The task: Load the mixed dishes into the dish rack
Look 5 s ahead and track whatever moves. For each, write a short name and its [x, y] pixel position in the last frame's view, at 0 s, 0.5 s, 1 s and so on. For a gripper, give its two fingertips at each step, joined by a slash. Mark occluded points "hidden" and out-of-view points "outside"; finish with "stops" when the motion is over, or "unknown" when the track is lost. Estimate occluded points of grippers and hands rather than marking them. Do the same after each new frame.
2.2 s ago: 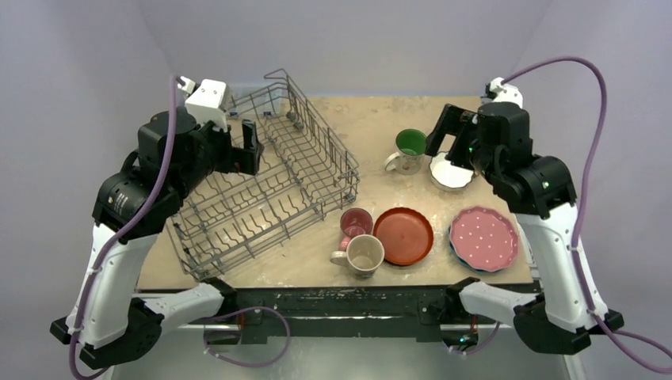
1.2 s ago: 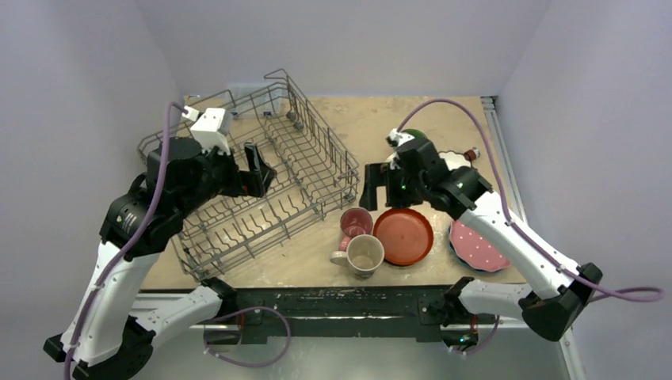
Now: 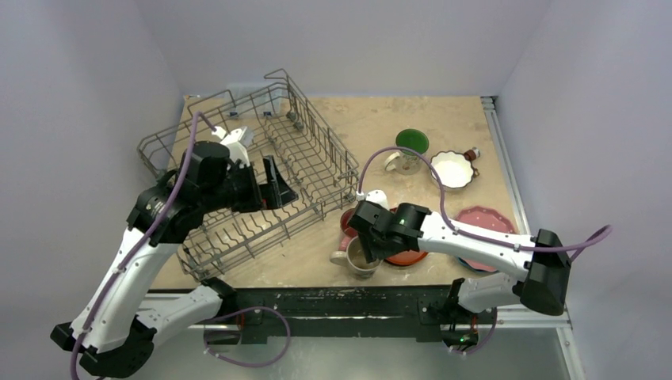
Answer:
tall cream mug with blue design: [361, 256] [361, 259] [356, 262] [343, 226] [333, 162] [323, 147] [319, 169] [314, 166] [304, 162] [287, 158] [250, 154]
robot's left gripper: [269, 199]/[297, 195] [263, 204]/[291, 198] [265, 204]/[293, 197] [271, 200]/[296, 190] [298, 198]/[303, 174] [307, 193]/[301, 161] [307, 184]/[298, 152] [315, 181]/[312, 168] [314, 180]/[313, 175] [297, 174]/[297, 170] [264, 173]/[266, 169]
robot's right gripper: [372, 255]/[387, 250] [373, 259]/[378, 257] [381, 267]/[384, 266] [346, 223]/[349, 222] [347, 151]/[349, 150] [334, 141]/[336, 139] [328, 157]/[330, 155] [321, 153]/[322, 151] [319, 151]/[320, 149] [308, 162]/[323, 142] [332, 161]/[358, 146]

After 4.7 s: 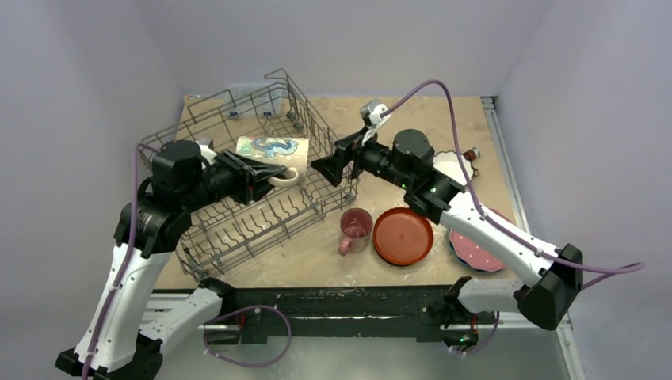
tall cream mug with blue design: [273, 158] [239, 151] [220, 146] [201, 141] [182, 136] [168, 136] [164, 142] [166, 148] [169, 153] stops
robot's left gripper: [284, 173]/[284, 169] [247, 167]/[249, 163] [212, 152]/[215, 148] [201, 147]/[203, 144] [205, 152]/[207, 149] [193, 145]/[194, 142] [187, 150]/[188, 147] [188, 155]/[189, 152] [189, 157]/[190, 154] [188, 161]/[189, 156] [184, 164]/[187, 146]
robot's right gripper: [312, 162]/[333, 144] [340, 156]/[369, 144] [360, 133]/[394, 128] [384, 117]/[420, 113] [403, 104]/[439, 103] [397, 106]/[432, 106] [401, 100]/[435, 100] [397, 100]/[431, 100] stops

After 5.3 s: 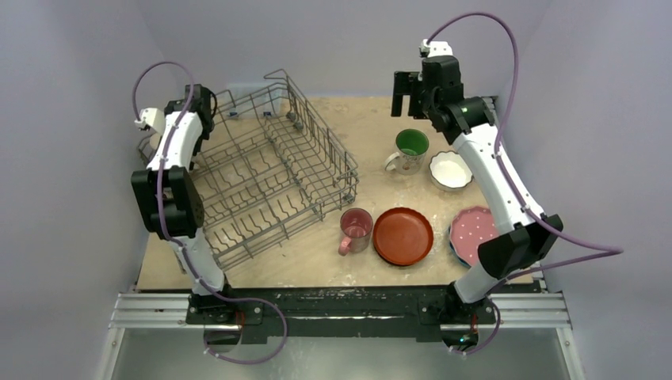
pink patterned mug: [356, 229] [356, 229] [356, 229] [356, 229] [356, 229] [356, 229] [356, 225] [357, 221] [357, 203] [358, 159] [358, 137]
robot's left gripper: [181, 165]/[187, 138] [180, 165]/[190, 135] [234, 169]/[249, 140] [281, 204]/[300, 185] [293, 217]/[314, 202] [298, 217]/[321, 201] [299, 220]/[321, 204] [300, 209]/[323, 194] [311, 183]/[320, 165] [340, 177]/[339, 159] [368, 169]/[365, 158]
robot's right gripper: [397, 103]/[431, 103] [397, 119]/[430, 120] [396, 162]/[427, 164] [380, 192]/[407, 190] [357, 229]/[379, 224] [364, 227]/[378, 224] [370, 223]/[370, 223] [367, 226]/[368, 225] [366, 178]/[367, 178] [373, 131]/[374, 131] [369, 127]/[369, 127]

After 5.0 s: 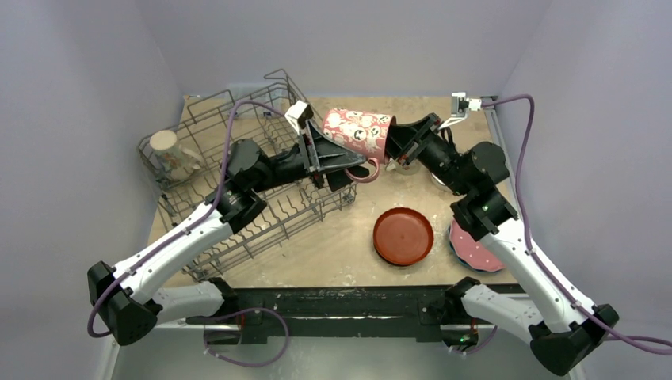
pink patterned mug: [358, 138] [360, 134] [343, 136] [312, 142] [280, 147] hidden hidden [223, 118] [206, 123] [201, 131] [200, 140]
robot's left gripper: [368, 170]/[364, 158] [372, 160]/[372, 157] [367, 165]/[367, 162] [348, 165]/[348, 161] [303, 171]/[304, 168] [252, 180]/[256, 177] [244, 155]/[247, 152] [240, 135]/[242, 132] [228, 134]/[230, 131] [223, 142]/[224, 139] [221, 147]/[222, 144]
robot's right gripper: [369, 127]/[369, 127] [370, 125]/[371, 125] [367, 136]/[368, 135] [363, 138]/[377, 138] [363, 161]/[387, 161] [377, 160]/[404, 160] [381, 150]/[411, 150] [378, 142]/[410, 143] [381, 135]/[412, 137] stops

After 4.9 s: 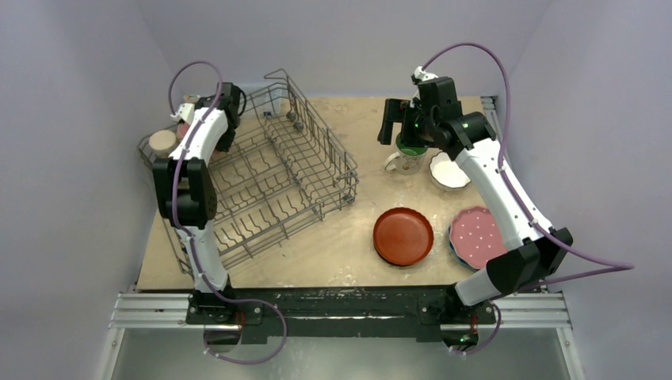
floral mug with green interior: [408, 151] [408, 151] [408, 151] [408, 151] [408, 151] [408, 151] [408, 151] [408, 151] [406, 148] [402, 132] [394, 125]
robot's left gripper: [221, 146]/[222, 143] [219, 149]/[220, 146] [219, 157]/[228, 139] [218, 157]/[235, 132] [231, 195]/[254, 170] [249, 216]/[268, 195] [248, 220]/[266, 201] [241, 220]/[261, 203] [243, 223]/[262, 203] [273, 212]/[282, 186] [310, 186]/[316, 159]
robot's right gripper: [380, 137]/[410, 139] [380, 137]/[410, 139] [381, 141]/[411, 144] [386, 150]/[416, 153] [386, 161]/[415, 166] [396, 154]/[427, 161] [380, 117]/[407, 132] [383, 134]/[405, 147] [391, 146]/[394, 148] [385, 126]/[387, 126] [387, 108]/[387, 109]

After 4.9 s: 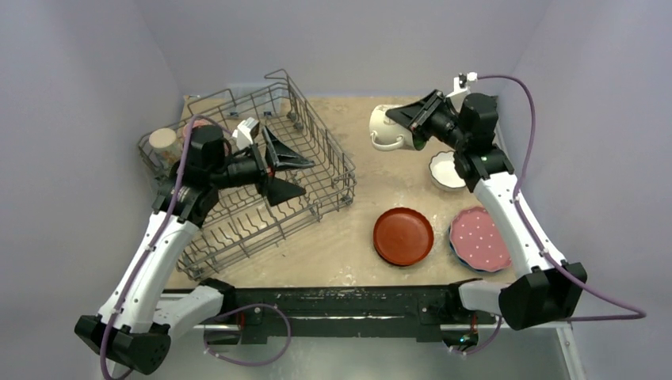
floral mug with green interior: [396, 127] [379, 108] [371, 115] [365, 117] [361, 118] [321, 120] [282, 122] [261, 105] [248, 103] [244, 106] [240, 108]
robot's left gripper: [306, 189]/[313, 163] [352, 160]/[352, 136] [364, 149]/[364, 138] [365, 146]/[366, 139] [369, 142]/[369, 139] [343, 157]/[344, 154] [292, 152]/[295, 150] [280, 128]/[283, 126] [265, 121]/[267, 118] [260, 120]/[262, 117] [256, 121]/[258, 119]
robot's right gripper: [388, 112]/[389, 113] [373, 98]/[373, 99] [356, 114]/[356, 114] [353, 112]/[354, 113] [353, 111]/[353, 111] [341, 121]/[357, 125] [357, 137]/[381, 142] [368, 143]/[396, 145] [377, 146]/[408, 146] [398, 141]/[431, 141] [393, 143]/[427, 140]

